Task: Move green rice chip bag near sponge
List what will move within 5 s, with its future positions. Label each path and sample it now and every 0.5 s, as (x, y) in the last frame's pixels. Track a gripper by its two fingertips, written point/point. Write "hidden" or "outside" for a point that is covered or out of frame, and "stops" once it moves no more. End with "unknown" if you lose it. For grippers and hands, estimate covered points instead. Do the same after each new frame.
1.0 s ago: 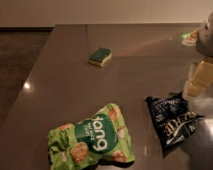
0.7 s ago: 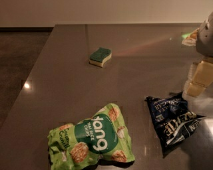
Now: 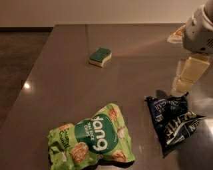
green rice chip bag: (92, 139) (92, 139) (92, 139) (92, 139) (92, 139) (92, 139) (90, 138) (88, 133) (86, 120) (92, 89) (100, 68)
robot gripper: (168, 41)/(175, 95) (145, 49)/(159, 106) (122, 64)/(142, 126) (107, 80)/(130, 145) (96, 93)/(120, 159) (90, 101)/(112, 163) (89, 112)/(105, 158) (89, 115)/(100, 146) (88, 104)/(95, 124) (92, 76)/(98, 92) (100, 56)/(104, 70)

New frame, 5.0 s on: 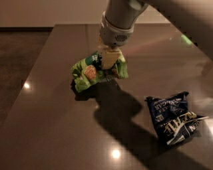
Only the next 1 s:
green rice chip bag: (100, 68) (107, 64) (110, 62)
robot gripper: (100, 56)/(104, 70) (107, 51)/(110, 65) (110, 49)/(112, 63)

